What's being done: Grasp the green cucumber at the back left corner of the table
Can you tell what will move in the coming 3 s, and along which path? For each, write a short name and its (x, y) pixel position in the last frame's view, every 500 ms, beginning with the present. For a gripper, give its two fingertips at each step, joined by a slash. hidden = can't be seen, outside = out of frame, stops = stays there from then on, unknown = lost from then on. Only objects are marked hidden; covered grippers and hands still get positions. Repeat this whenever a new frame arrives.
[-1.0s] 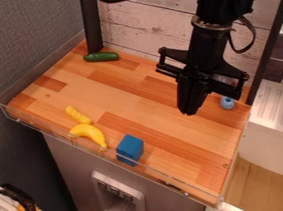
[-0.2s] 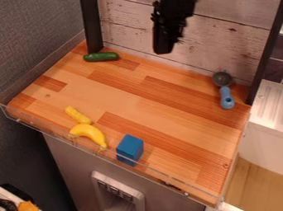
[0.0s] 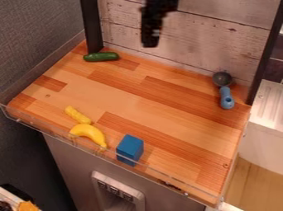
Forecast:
green cucumber: (101, 57) (101, 57) (101, 57) (101, 57) (106, 59) stops
black robot gripper: (145, 44)/(151, 45) (114, 30)/(112, 38) (102, 33)/(99, 43) (104, 49)/(101, 60) (103, 55)/(100, 67) (104, 57)/(104, 65) (103, 61)/(107, 66)

